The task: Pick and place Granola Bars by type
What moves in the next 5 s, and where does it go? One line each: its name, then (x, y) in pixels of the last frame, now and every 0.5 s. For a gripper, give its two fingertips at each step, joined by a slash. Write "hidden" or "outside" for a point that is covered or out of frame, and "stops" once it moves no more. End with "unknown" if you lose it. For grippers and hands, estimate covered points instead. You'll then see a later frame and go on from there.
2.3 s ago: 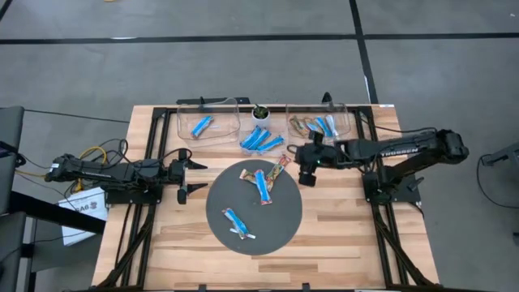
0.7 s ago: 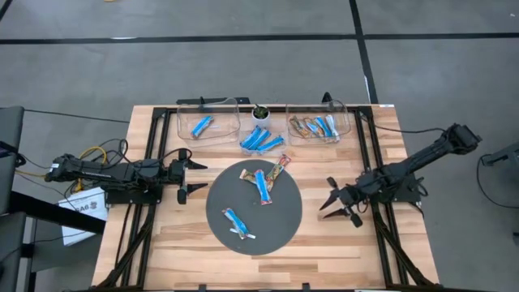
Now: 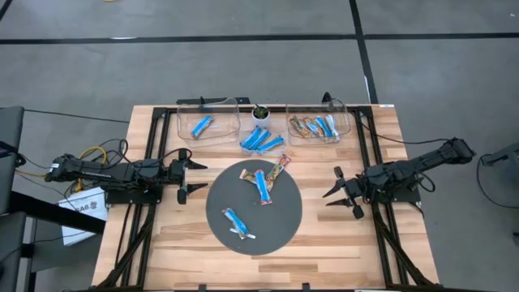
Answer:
robot's left gripper: (208, 169)/(208, 184) (208, 169)/(208, 184) (208, 169)/(208, 184) (208, 168)/(208, 181) (207, 176)/(207, 190) (215, 189)/(211, 202) (227, 211)/(220, 221) (237, 212)/(230, 222) (236, 210)/(229, 219) (233, 213)/(230, 218) (233, 215)/(231, 218)
robot's right gripper: (326, 205)/(323, 198) (322, 195)/(320, 188) stops

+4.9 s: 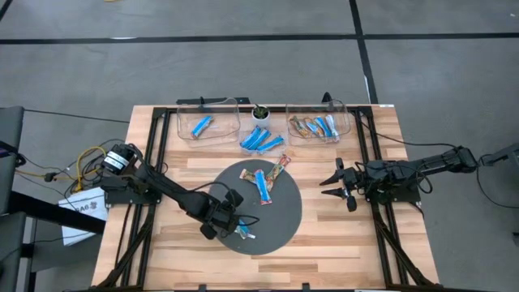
blue granola bar: (236, 224) (246, 230) (261, 217) (264, 188) (261, 149) (243, 109) (219, 98) (207, 107) (200, 113) hidden (200, 124)
robot's left gripper: (233, 214)/(231, 217) (242, 219)/(240, 222) (259, 209)/(258, 213) (258, 189)/(257, 193) (257, 145)/(258, 149) (235, 107)/(238, 111) (210, 101)/(213, 103) (199, 115)/(202, 117) (189, 125)/(193, 126) (195, 131)/(198, 132) (191, 131)/(195, 133)

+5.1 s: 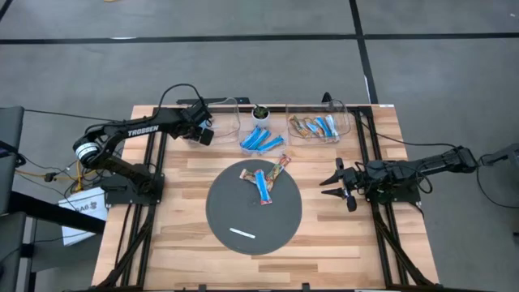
robot's left gripper: (191, 131)/(195, 133) (194, 129)/(200, 132) (214, 119)/(219, 124) (236, 158)/(235, 166) (236, 193)/(233, 201) (250, 193)/(253, 198) (262, 184)/(267, 187) (258, 182)/(265, 185) (257, 184)/(265, 187) (257, 185)/(265, 187) (262, 186)/(265, 187)

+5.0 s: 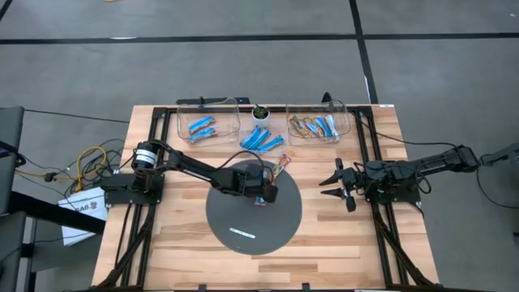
blue granola bar: (262, 187) (273, 187) (277, 184) (257, 170) (236, 155) (218, 141) (206, 133) (207, 127) stops
robot's left gripper: (262, 186)/(265, 187) (275, 191)/(276, 192) (284, 191)/(285, 193) (283, 193)/(284, 195) (255, 166)/(256, 168) (220, 144)/(221, 146) (203, 137)/(205, 138) (203, 127)/(204, 128) (207, 125)/(207, 127) (204, 121)/(204, 122) (205, 120)/(205, 122)

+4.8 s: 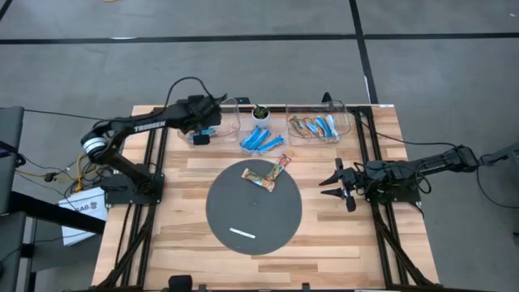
robot's left gripper: (203, 118)/(204, 120) (201, 121)/(201, 122) (200, 120)/(200, 121) (201, 119)/(201, 123) (203, 115)/(203, 121) (218, 122)/(218, 128) (235, 164)/(233, 171) (240, 175)/(237, 182) (255, 177)/(252, 184) (260, 176)/(257, 183) (260, 174)/(255, 185)

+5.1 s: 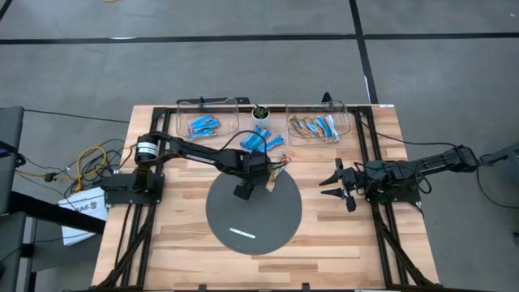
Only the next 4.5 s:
tan granola bar: (258, 180) (259, 180) (260, 180) (267, 175) (285, 171) (295, 166) stops
robot's left gripper: (259, 173)/(255, 184) (260, 175)/(256, 184) (258, 180)/(257, 183) (262, 176)/(261, 179) (282, 174)/(282, 176) (298, 165)/(298, 168) stops
robot's right gripper: (321, 192)/(319, 186) (321, 193)/(319, 186) (321, 193)/(319, 186) (321, 193)/(319, 186) (321, 193)/(319, 186) (320, 192)/(319, 186) (323, 183)/(321, 176) (318, 176)/(317, 162) (304, 170)/(304, 155) (294, 171)/(294, 156)

